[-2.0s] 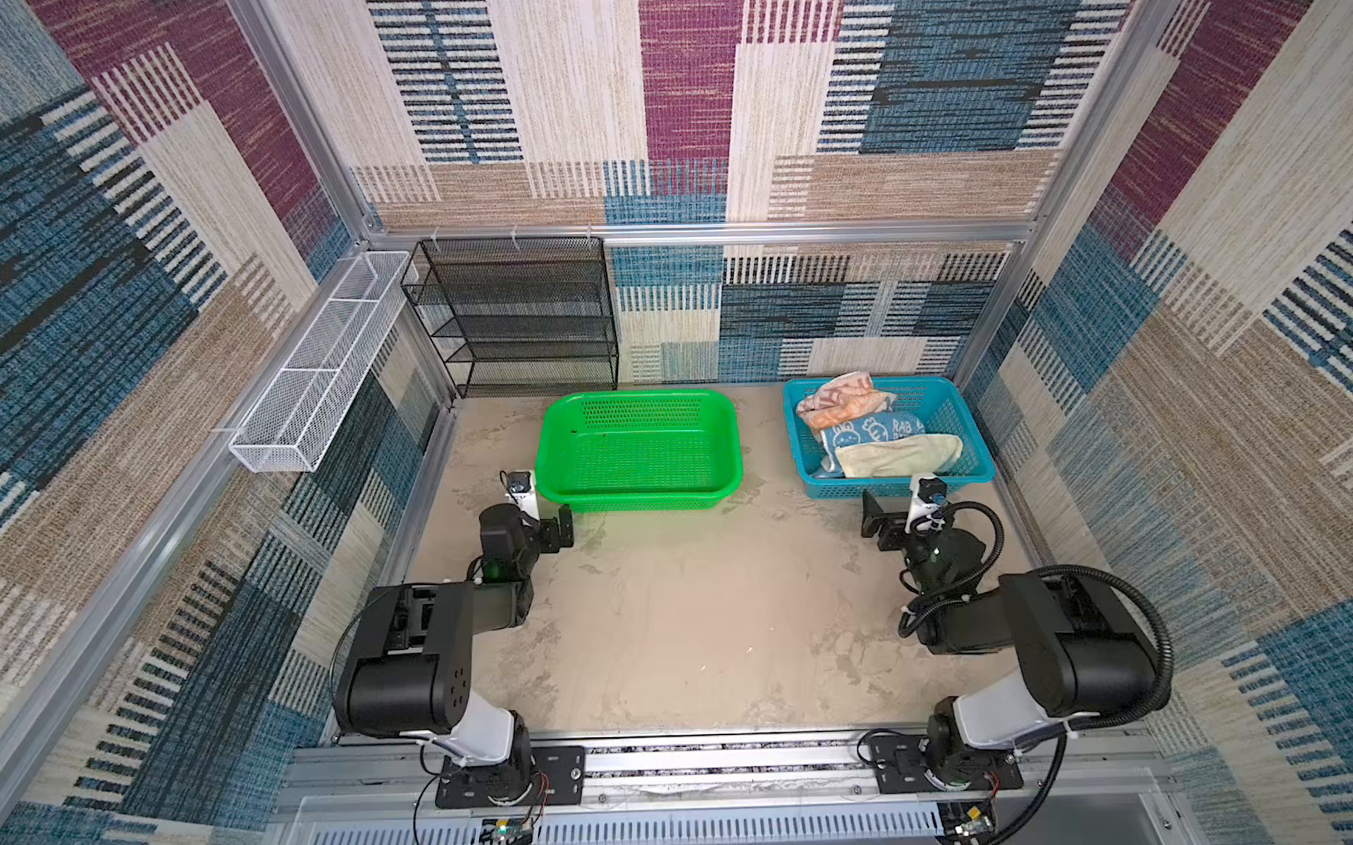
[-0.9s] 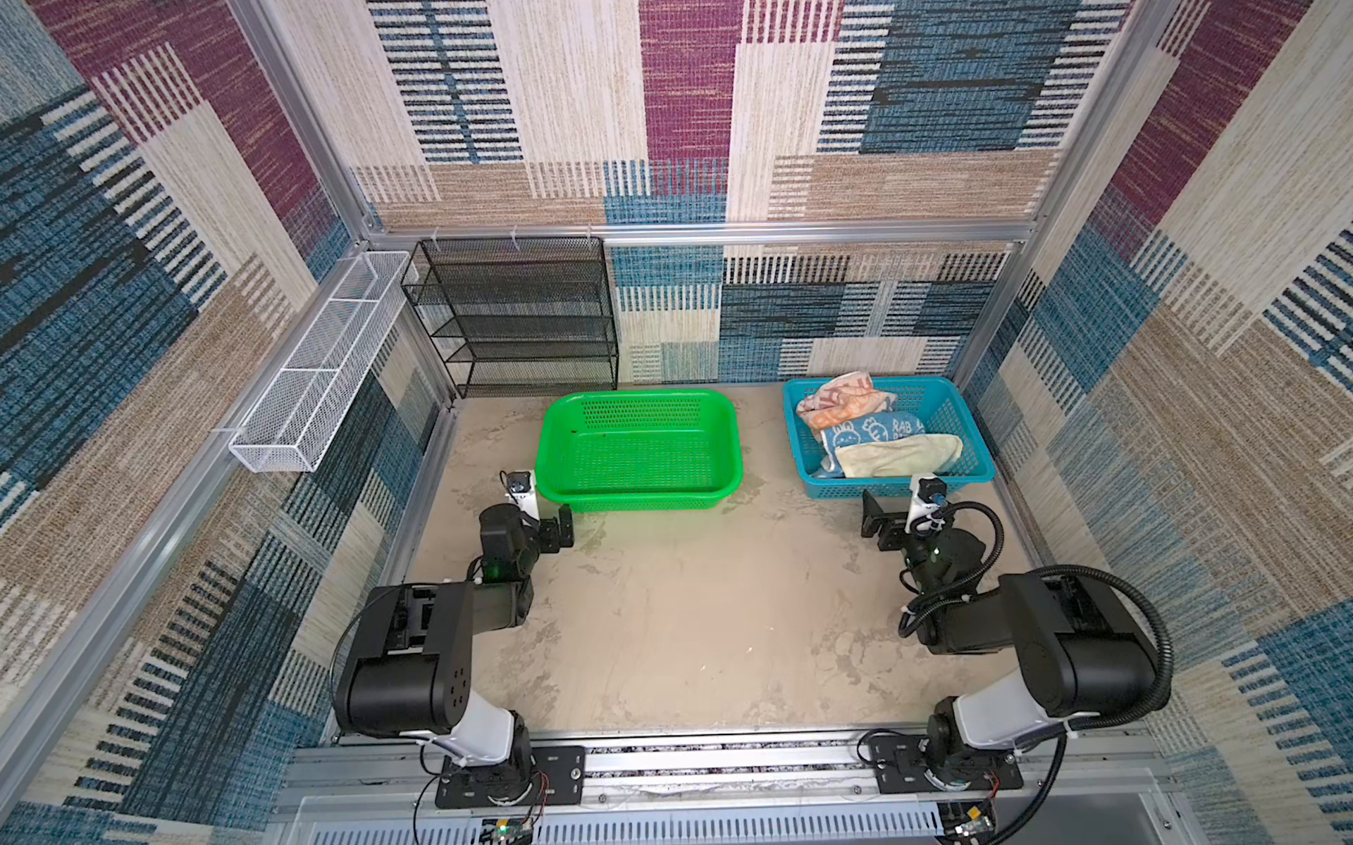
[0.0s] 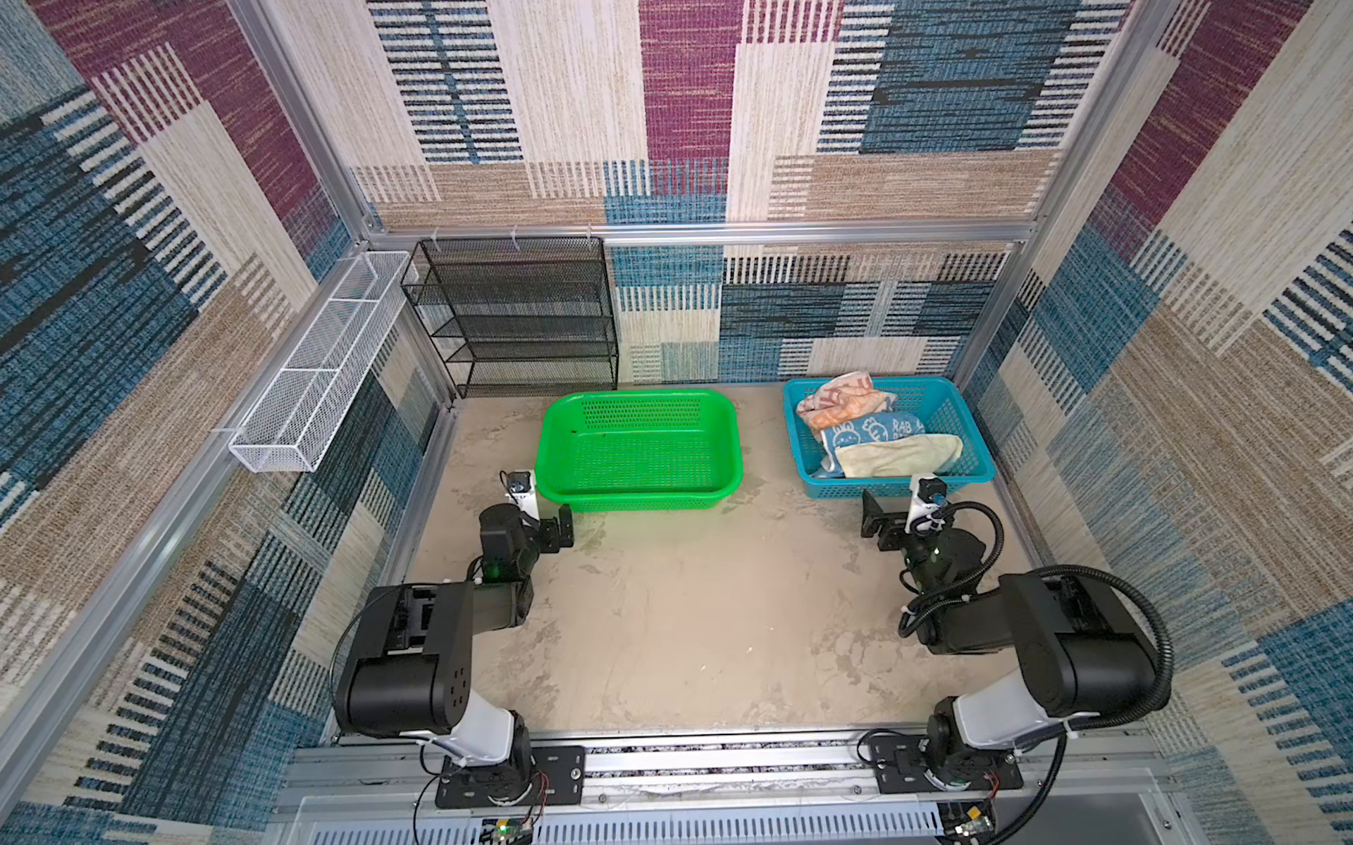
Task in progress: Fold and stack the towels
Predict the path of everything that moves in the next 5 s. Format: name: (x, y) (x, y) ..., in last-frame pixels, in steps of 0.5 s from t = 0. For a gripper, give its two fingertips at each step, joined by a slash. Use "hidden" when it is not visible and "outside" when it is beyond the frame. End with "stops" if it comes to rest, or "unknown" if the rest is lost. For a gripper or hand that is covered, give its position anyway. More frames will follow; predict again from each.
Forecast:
green plastic basket: (638, 448) (638, 448) (638, 448) (638, 448) (638, 448) (638, 448) (607, 449) (579, 450) (558, 451) (537, 452) (528, 452)
robot's left gripper: (515, 506)/(567, 506) (502, 496)/(556, 494) (518, 502)/(571, 489) (589, 500)/(640, 498) (654, 482)/(704, 488) (711, 454)/(762, 462) (682, 464)/(730, 477) (601, 462)/(651, 471) (592, 449)/(645, 456) (641, 464)/(692, 470) (652, 459)/(702, 464)
robot's right gripper: (866, 492)/(918, 489) (856, 487)/(906, 477) (855, 459)/(906, 460) (806, 441)/(852, 445) (768, 426)/(814, 430) (833, 409)/(884, 422) (836, 424)/(888, 436) (833, 425)/(885, 435) (837, 413)/(888, 425) (857, 452)/(908, 465) (880, 447)/(881, 448)

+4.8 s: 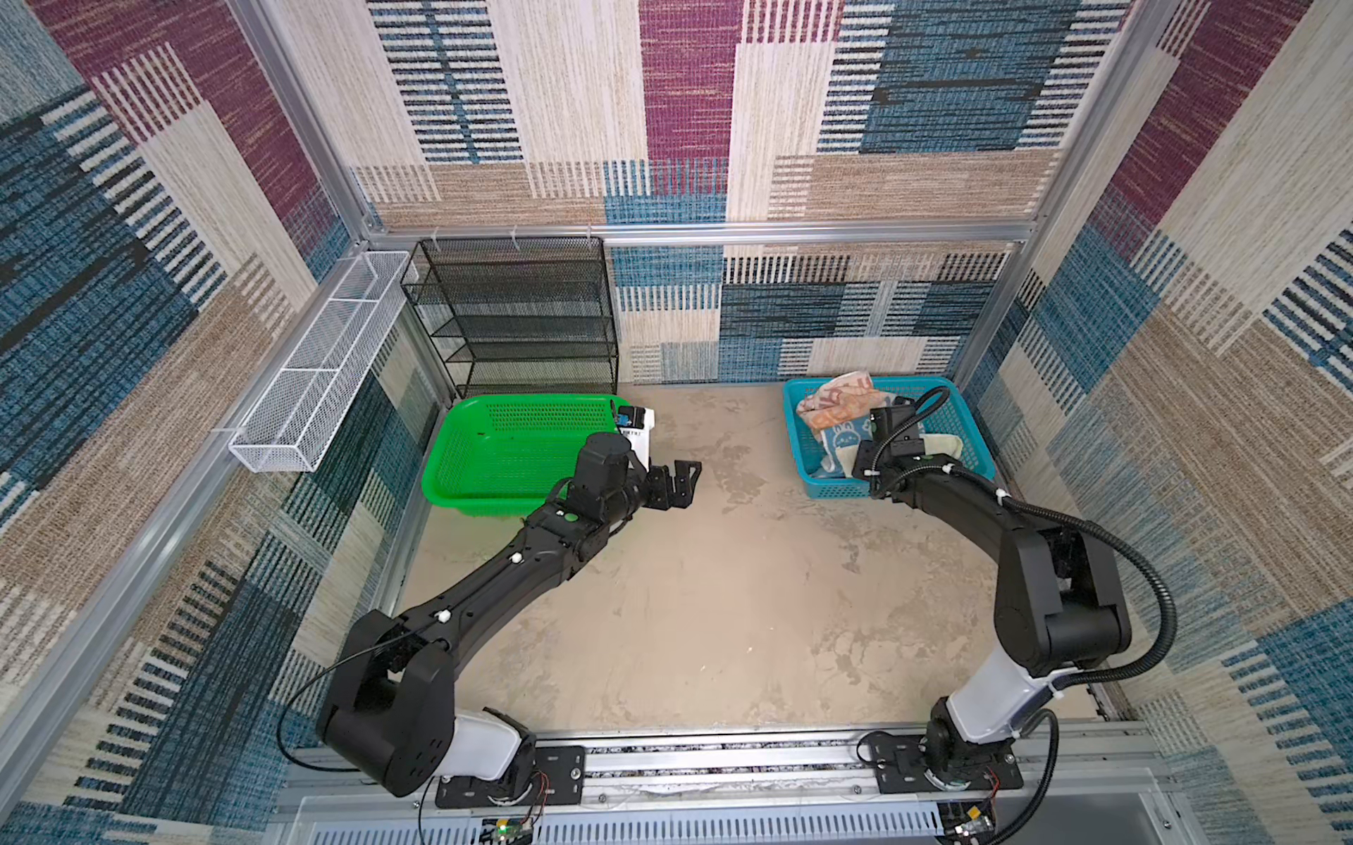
cream and light blue towel: (899, 454) (894, 444) (850, 429) (789, 444) (756, 463) (751, 488) (753, 502) (756, 503) stops
robot's left gripper: (651, 461)/(700, 466) (651, 465)/(700, 470) (632, 468)/(684, 473) (620, 472)/(673, 480) (606, 489)/(657, 502) (612, 502)/(662, 516) (605, 501)/(656, 514) (603, 508)/(654, 524) (595, 528)/(644, 546) stops
robot's right gripper: (868, 457)/(891, 463) (890, 415)/(891, 415) (827, 381)/(828, 381) (743, 409)/(743, 408) (692, 424)/(692, 424) (681, 438)/(682, 438) (677, 507)/(677, 507) (673, 506)/(697, 493) (678, 542)/(701, 519) (676, 534)/(687, 524) (685, 524)/(686, 523)

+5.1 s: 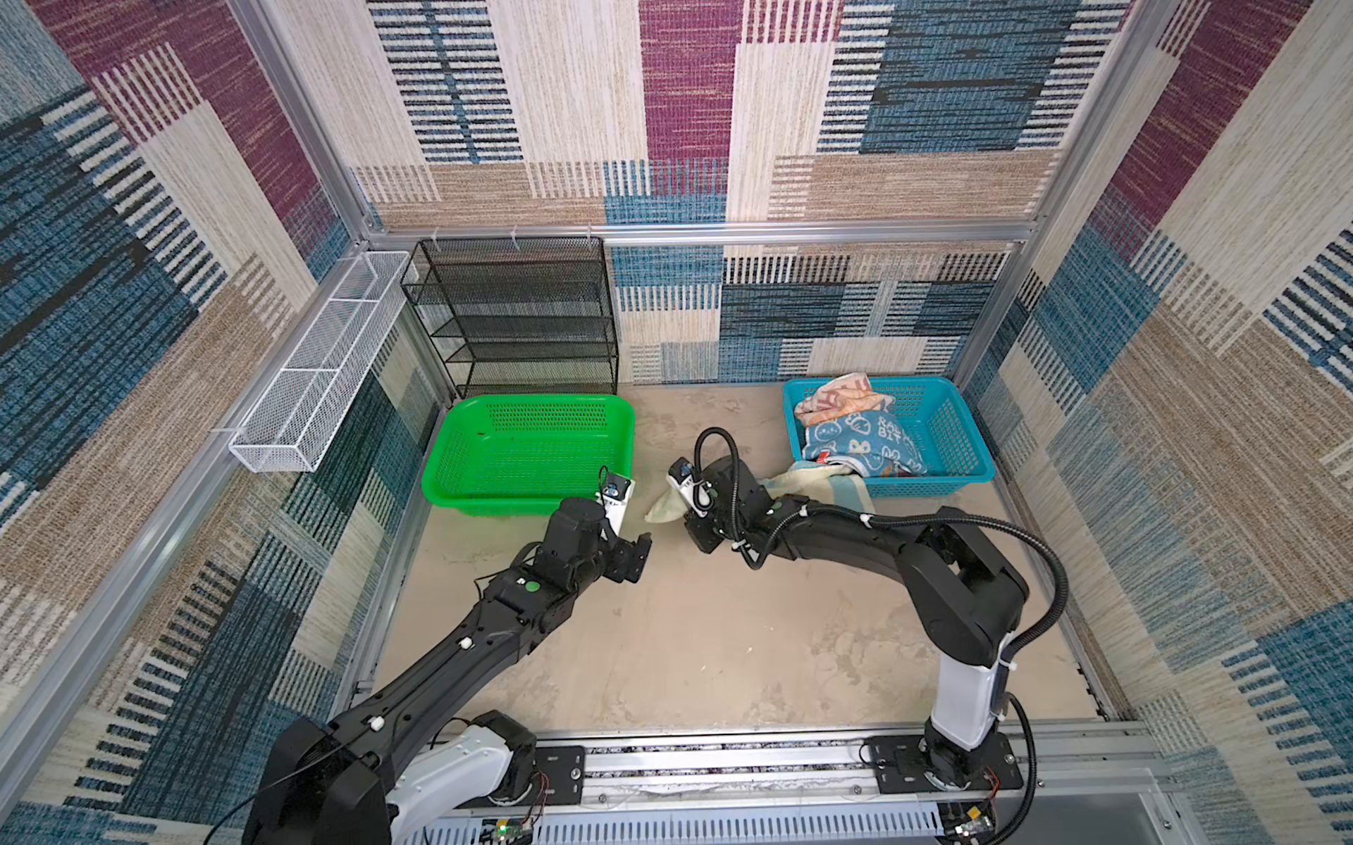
cream and light blue towel: (763, 496) (772, 499) (776, 499) (781, 499) (786, 499) (791, 499) (791, 500) (792, 499) (793, 496) (791, 492) (761, 454)
robot's left gripper: (598, 515)/(648, 536) (635, 498)/(674, 538) (674, 477)/(698, 519) (692, 493)/(693, 495) (699, 478)/(701, 480) (699, 467)/(701, 470) (693, 467)/(695, 469) (695, 458)/(697, 460) (697, 458)/(700, 460) (693, 466)/(695, 468) (670, 407)/(672, 409)
robot's right gripper: (688, 516)/(689, 515) (725, 498)/(726, 497) (724, 505)/(725, 504) (725, 508)/(726, 507) (727, 531)/(741, 519) (746, 554)/(764, 542) (747, 547)/(761, 539) (742, 543)/(754, 537) (735, 525)/(742, 522) (740, 527)/(741, 527) (773, 430)/(774, 430)

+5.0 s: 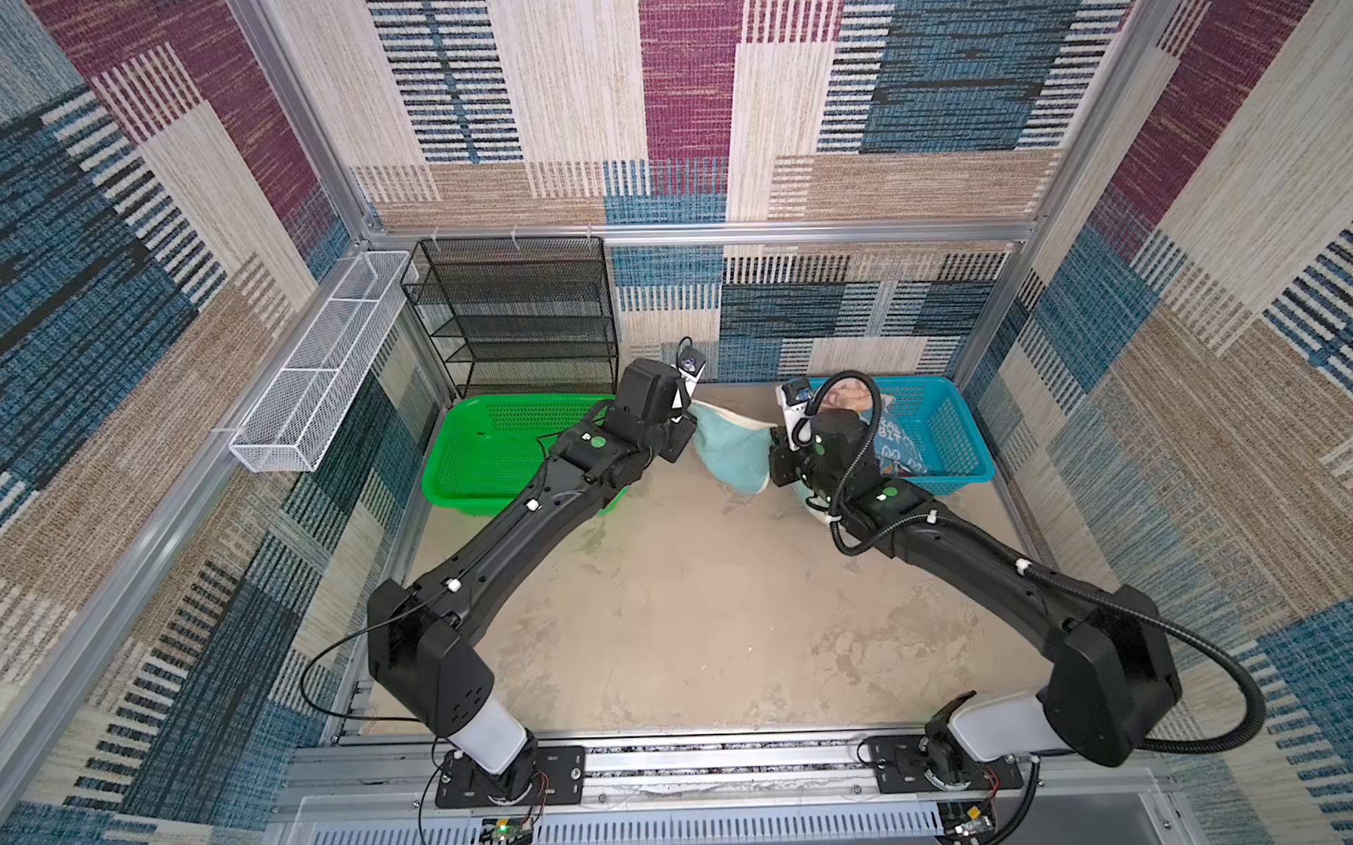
cream and light blue towel: (761, 454) (768, 445) (774, 435) (744, 512) (741, 509) (748, 496) (743, 516) (728, 495) (726, 492) (728, 510) (731, 515)
robot's left gripper: (670, 407)/(672, 409) (655, 377)/(658, 378) (662, 378)/(665, 380) (653, 403)/(656, 406) (649, 417)/(652, 420) (650, 421)/(653, 423) (657, 405)/(659, 407) (647, 382)/(650, 384) (658, 421)/(660, 422) (668, 469)/(670, 470) (674, 506)/(676, 507)
robot's right gripper: (773, 430)/(774, 430) (799, 399)/(800, 398) (840, 388)/(841, 387) (862, 407)/(863, 406) (855, 415)/(856, 414) (860, 413)/(861, 412) (843, 395)/(843, 395) (792, 375)/(793, 375) (780, 411)/(781, 411) (787, 464)/(787, 464) (792, 506)/(793, 506)

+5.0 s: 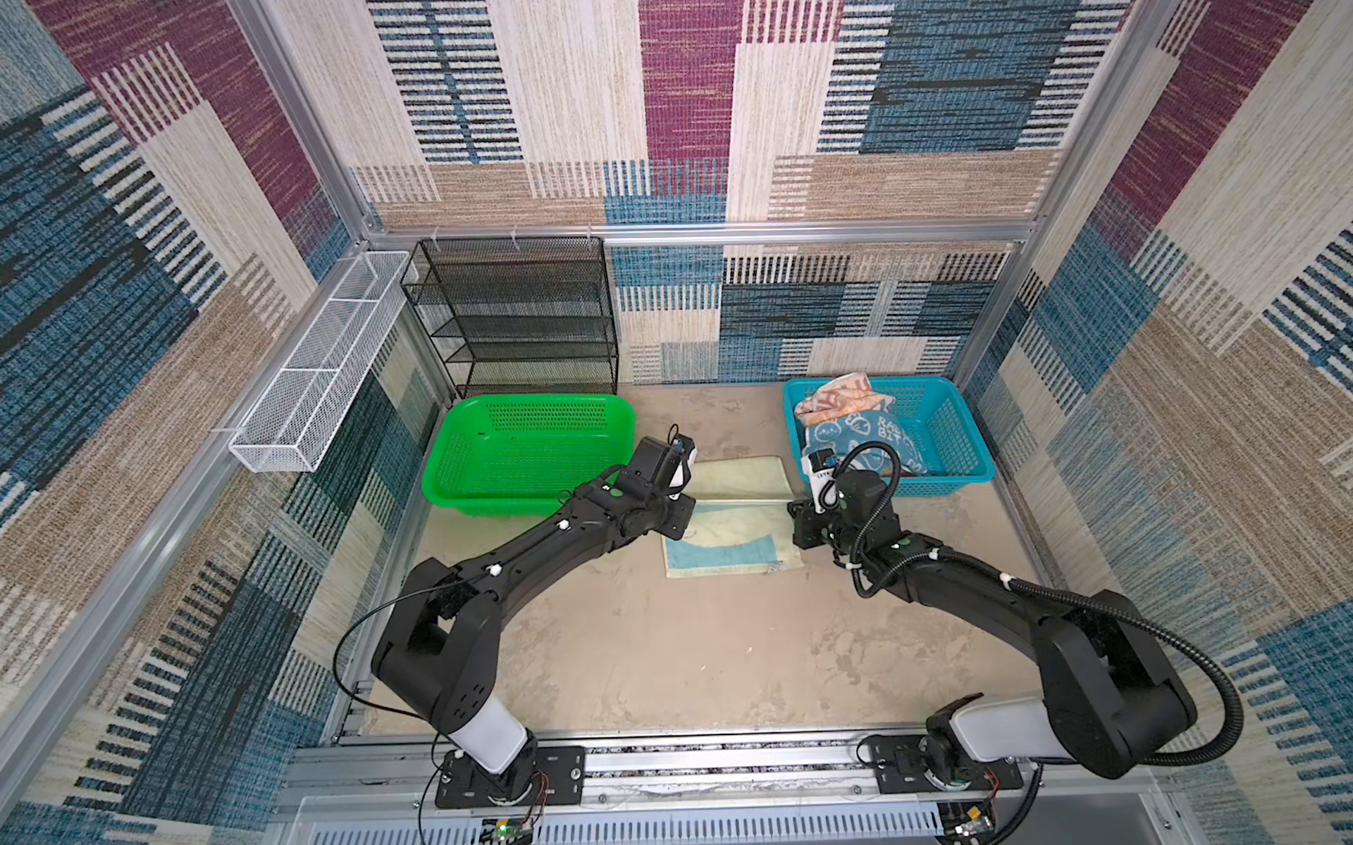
cream and light blue towel: (731, 515) (731, 518) (730, 521) (731, 531) (732, 544) (734, 556) (736, 556) (739, 557) (743, 564) (742, 578) (739, 586)
robot's left gripper: (674, 506)/(676, 507) (672, 544)/(674, 545) (653, 551)/(673, 563) (651, 528)/(676, 542) (658, 504)/(686, 515) (653, 492)/(681, 501) (664, 495)/(690, 502) (665, 498)/(685, 502) (676, 507)/(679, 508) (663, 547)/(666, 547) (656, 557)/(659, 557)
robot's right gripper: (792, 506)/(793, 506) (783, 557)/(783, 557) (779, 555)/(793, 553) (765, 539)/(787, 535) (757, 568)/(767, 566) (775, 605)/(782, 604) (762, 545)/(793, 544) (779, 514)/(812, 515) (777, 510)/(810, 510) (760, 508)/(788, 505) (746, 497)/(767, 494)

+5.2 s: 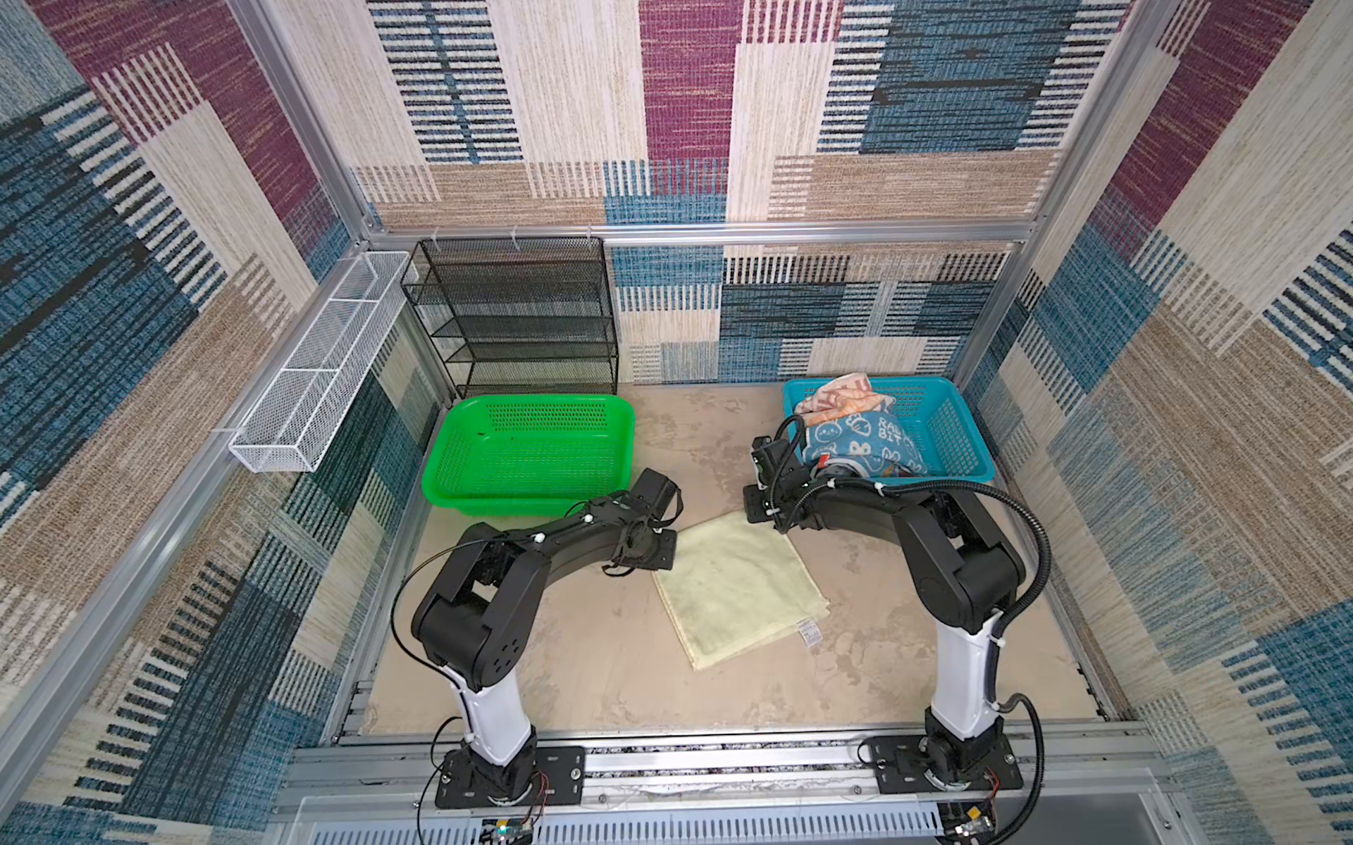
cream and light blue towel: (738, 587) (738, 585) (733, 564) (734, 561) (738, 572) (740, 578) (737, 578) (734, 580) (736, 583) (736, 575) (736, 556)
robot's left gripper: (656, 557)/(658, 557) (653, 554)/(656, 555) (651, 534)/(654, 534) (655, 524)/(657, 525) (677, 563)/(679, 565) (681, 601)/(698, 613) (657, 594)/(704, 623) (633, 611)/(684, 609) (678, 618)/(709, 608) (680, 610)/(684, 609) (676, 541)/(680, 541)
robot's right gripper: (748, 502)/(767, 499) (755, 497)/(755, 497) (758, 472)/(758, 472) (761, 472)/(762, 472) (786, 518)/(787, 518) (792, 555)/(799, 555) (786, 533)/(806, 530) (751, 559)/(764, 555) (752, 561)/(761, 560) (750, 559)/(757, 558) (759, 520)/(787, 517)

